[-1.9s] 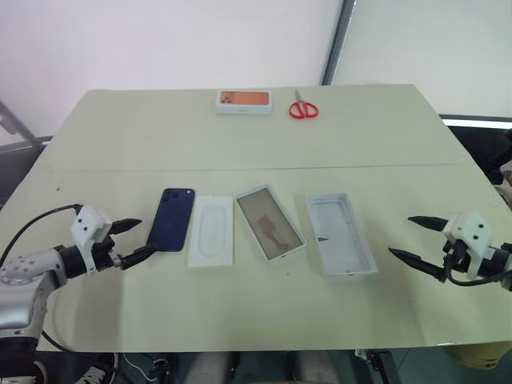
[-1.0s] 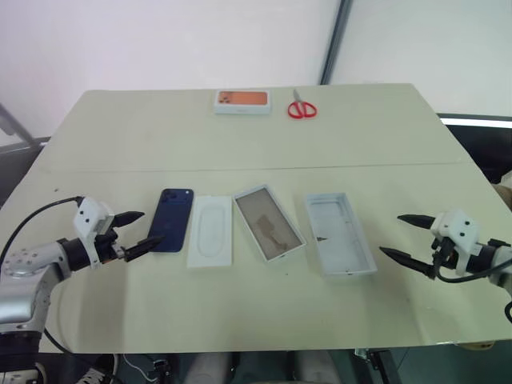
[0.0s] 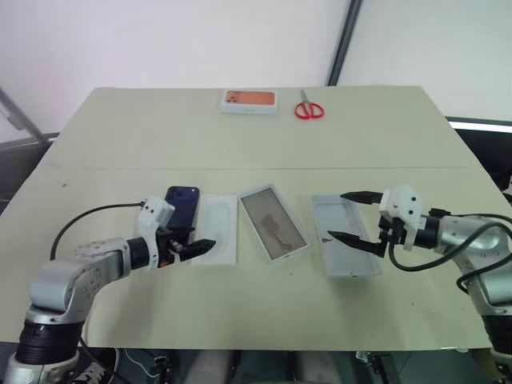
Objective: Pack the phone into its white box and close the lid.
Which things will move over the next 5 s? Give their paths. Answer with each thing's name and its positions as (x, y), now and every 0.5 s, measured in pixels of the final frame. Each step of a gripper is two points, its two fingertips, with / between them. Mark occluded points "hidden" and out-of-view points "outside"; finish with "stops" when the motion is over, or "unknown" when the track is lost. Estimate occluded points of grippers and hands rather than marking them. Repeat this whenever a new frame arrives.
white insert tray: (215, 229) (218, 229) (228, 230) (225, 206) (225, 194) (228, 194) (227, 181) (238, 194) (249, 206) (259, 209) (259, 210)
white box base with brown interior: (274, 223) (273, 223) (274, 223) (272, 223) (272, 223) (282, 215) (263, 210) (262, 212) (260, 215) stops
white box lid with blue phone picture: (345, 235) (343, 235) (345, 235) (343, 235) (342, 234) (338, 235) (330, 238) stops
left gripper: (195, 229)/(216, 242) (222, 234)/(226, 235) (216, 233)/(218, 234) (211, 211)/(214, 211) (211, 202)/(214, 200) (215, 202)/(218, 201) (214, 190)/(216, 189) (224, 201)/(226, 199) (234, 211)/(236, 210) (244, 213)/(246, 212) (239, 205)/(245, 206)
right gripper: (340, 195)/(326, 231) (337, 196)/(324, 231) (338, 195)/(324, 230) (314, 219)/(307, 257) (286, 231)/(288, 270) (283, 249)/(280, 253) (262, 238)/(258, 243) (281, 225)/(276, 241) (300, 211)/(294, 238) (305, 208)/(297, 238) (300, 204)/(292, 230)

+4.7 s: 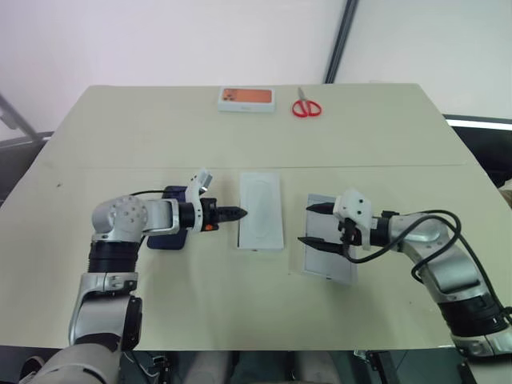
white insert tray: (261, 210) (259, 211) (256, 212) (255, 213) (255, 213) (255, 213) (255, 213) (252, 214) (252, 214) (251, 214) (258, 215)
left gripper: (246, 213)/(248, 212) (235, 200)/(243, 202) (224, 187)/(238, 191) (212, 179)/(230, 187) (190, 188)/(207, 205) (189, 190)/(208, 207) (189, 192)/(208, 209) (170, 194)/(186, 206) (160, 205)/(171, 209) (150, 217)/(157, 212) (164, 217)/(174, 212)
right gripper: (306, 208)/(297, 238) (297, 201)/(289, 225) (288, 194)/(282, 212) (275, 192)/(271, 202) (245, 207)/(243, 210) (251, 214)/(249, 218) (256, 196)/(250, 209) (238, 181)/(233, 190) (209, 202)/(206, 208) (181, 222)/(180, 226) (191, 223)/(190, 227)

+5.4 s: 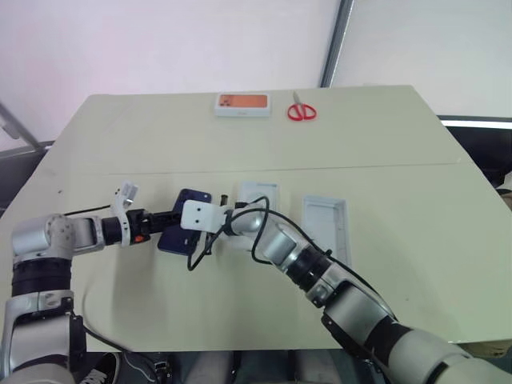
dark blue phone: (185, 222) (193, 223) (191, 223) (191, 223) (191, 220) (189, 213) (190, 201) (193, 201) (195, 200) stops
white insert tray: (258, 215) (260, 216) (260, 218) (258, 218) (258, 218) (257, 217) (257, 216) (258, 217) (251, 220) (244, 222) (244, 223)
white box base with brown interior: (258, 217) (260, 218) (260, 220) (258, 220) (258, 220) (257, 218) (257, 218) (258, 219) (251, 222) (244, 224) (244, 226)
left gripper: (174, 222)/(185, 216) (181, 224)/(193, 218) (180, 225)/(192, 218) (190, 227)/(200, 223) (197, 232)/(202, 229) (197, 225)/(201, 222) (202, 213)/(205, 209) (204, 212)/(208, 208) (206, 211)/(209, 207) stops
right gripper: (200, 223)/(199, 227) (210, 222)/(209, 226) (218, 222)/(217, 226) (210, 222)/(209, 226) (209, 220)/(208, 224) (215, 212)/(213, 221) (248, 219)/(243, 248) (252, 242)/(250, 257) (247, 246)/(244, 259) (241, 250)/(238, 261) (240, 249)/(237, 275)

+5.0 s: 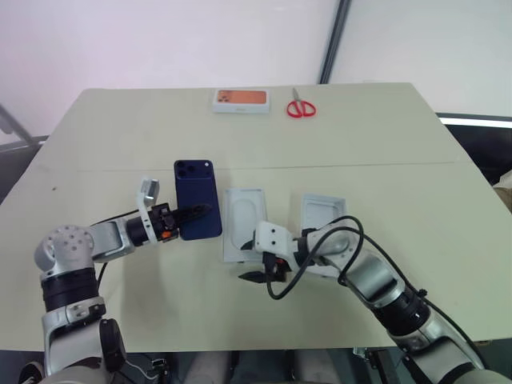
dark blue phone: (198, 199) (209, 209) (234, 219) (237, 220) (240, 221) (244, 220) (244, 221) (242, 224) (245, 224) (251, 223) (262, 225)
white insert tray: (245, 223) (245, 223) (245, 222) (242, 221) (243, 223) (244, 223) (244, 223) (244, 224) (247, 224) (251, 223) (263, 225)
white box base with brown interior: (245, 226) (245, 226) (245, 223) (242, 223) (243, 226) (244, 226) (244, 226) (244, 226) (247, 225) (251, 225) (263, 227)
white box lid with blue phone picture: (326, 237) (326, 237) (326, 237) (325, 236) (325, 236) (326, 236) (325, 236) (325, 236) (326, 237) (328, 238) (336, 239)
left gripper: (209, 210)/(212, 206) (219, 220)/(223, 217) (243, 226)/(247, 222) (245, 226)/(254, 221) (245, 230)/(256, 225) (239, 226)/(250, 221) (225, 221)/(233, 217) (214, 217)/(217, 215) (214, 231)/(217, 230) (227, 231)/(230, 230) (238, 233)/(241, 233)
right gripper: (240, 249)/(238, 277) (248, 226)/(245, 253) (277, 209)/(269, 232) (280, 207)/(271, 230) (274, 207)/(265, 231) (270, 208)/(262, 231) (269, 208)/(262, 229) (266, 213)/(261, 222) (266, 217)/(265, 220) (272, 221)/(271, 223) (285, 228)/(285, 231)

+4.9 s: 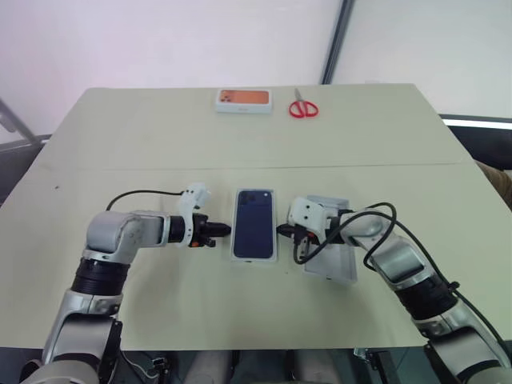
dark blue phone: (254, 223) (281, 228) (294, 230) (296, 230) (294, 230) (293, 230) (291, 230) (288, 230) stops
white insert tray: (254, 223) (282, 228) (294, 230) (297, 230) (295, 230) (293, 230) (292, 230) (289, 230) stops
white box base with brown interior: (254, 226) (282, 230) (294, 232) (297, 232) (295, 232) (293, 232) (292, 231) (289, 231) stops
white box lid with blue phone picture: (330, 238) (352, 241) (365, 244) (367, 245) (375, 246) (377, 245) (378, 243) (376, 242) (374, 241) (373, 241) (364, 236)
left gripper: (230, 230)/(232, 230) (258, 237)/(261, 238) (269, 235)/(271, 236) (270, 235)/(273, 236) (257, 231)/(260, 233) (245, 218)/(251, 228) (233, 204)/(243, 222) (229, 198)/(241, 222) (231, 198)/(243, 222) stops
right gripper: (277, 228)/(276, 230) (305, 230)/(304, 232) (317, 235)/(316, 238) (318, 236)/(318, 238) (326, 244)/(325, 246) (342, 240)/(330, 246) (359, 235)/(336, 246) (361, 239)/(332, 250) (363, 244)/(333, 252) (352, 246)/(326, 250) (342, 255)/(334, 261)

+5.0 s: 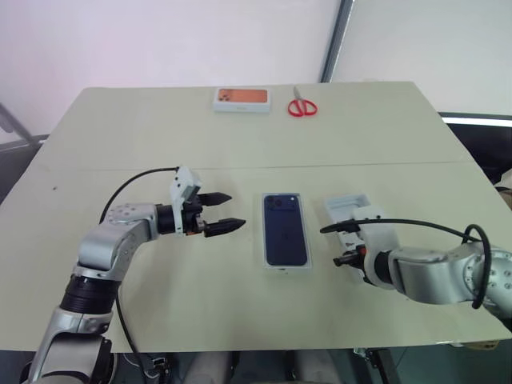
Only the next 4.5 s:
white box lid with blue phone picture: (364, 236) (364, 177) (298, 154) (246, 180) (246, 219) (257, 221) (268, 224) (267, 223) (267, 223) (279, 222)
left gripper: (233, 197)/(246, 221) (230, 194)/(246, 217) (218, 179)/(233, 202) (199, 185)/(214, 210) (215, 203)/(225, 219) (243, 213)/(250, 222) (270, 222)/(274, 225) (250, 214)/(254, 215) (241, 221)/(244, 222) (253, 225)/(255, 228)
right gripper: (342, 255)/(334, 261) (346, 193)/(340, 191) (291, 164)/(287, 160) (242, 191)/(238, 186) (242, 227)/(238, 223) (278, 214)/(273, 210) (313, 201)/(309, 196) (311, 209)/(308, 209) (301, 214)/(299, 215) (302, 214)/(301, 217)

